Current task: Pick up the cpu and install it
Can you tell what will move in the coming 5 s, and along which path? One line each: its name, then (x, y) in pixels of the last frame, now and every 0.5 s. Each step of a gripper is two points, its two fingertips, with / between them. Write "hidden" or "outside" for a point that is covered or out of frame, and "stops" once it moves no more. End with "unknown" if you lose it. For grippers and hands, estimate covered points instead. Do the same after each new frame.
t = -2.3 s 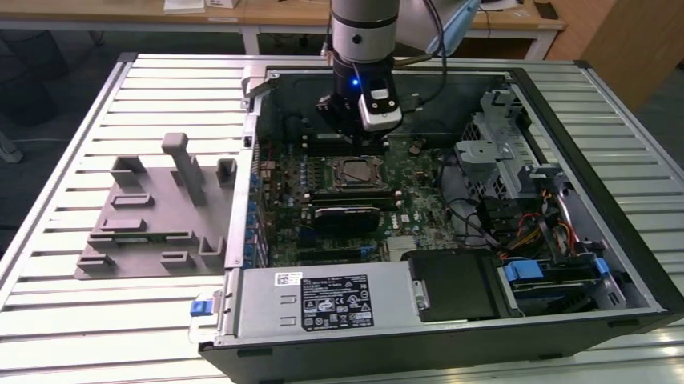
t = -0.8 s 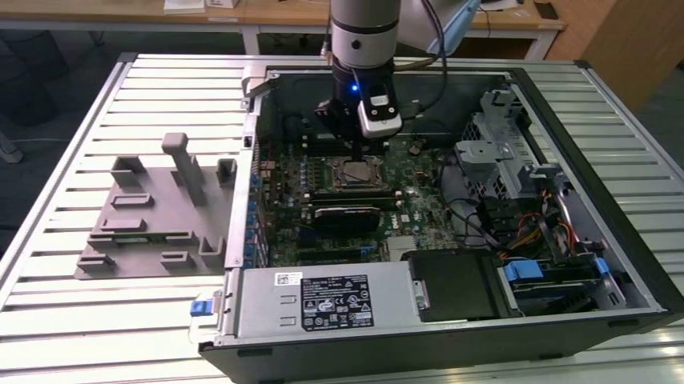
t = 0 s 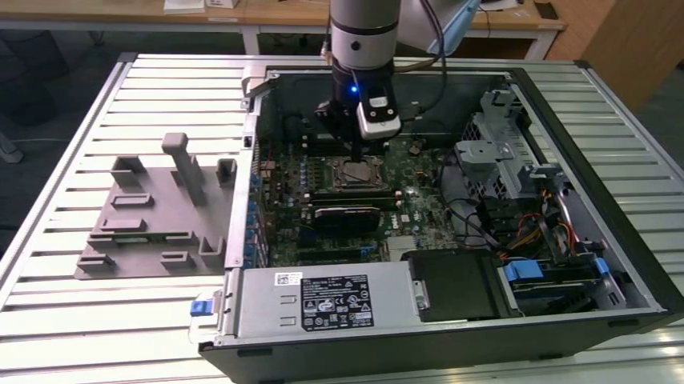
gripper: (356, 165)/(356, 165) (356, 169)/(356, 169) (357, 176)/(357, 176) (357, 179)/(357, 179) (355, 180)/(355, 180) (350, 181)/(350, 181) (348, 184)/(348, 184) (347, 187)/(346, 187) stops

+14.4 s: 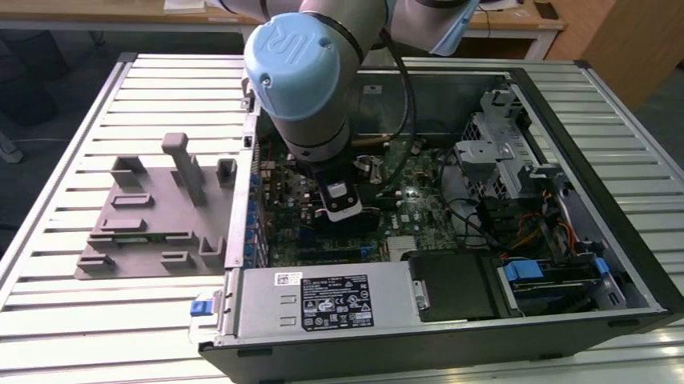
gripper: (335, 188)/(335, 188) (335, 189)/(334, 189) (334, 189)/(334, 189) (334, 186)/(334, 186) (335, 182)/(334, 182) (335, 181)/(335, 181) (334, 185)/(334, 185) (340, 187)/(339, 187) (351, 187)/(351, 187) (360, 185)/(360, 185) (362, 182)/(362, 182)

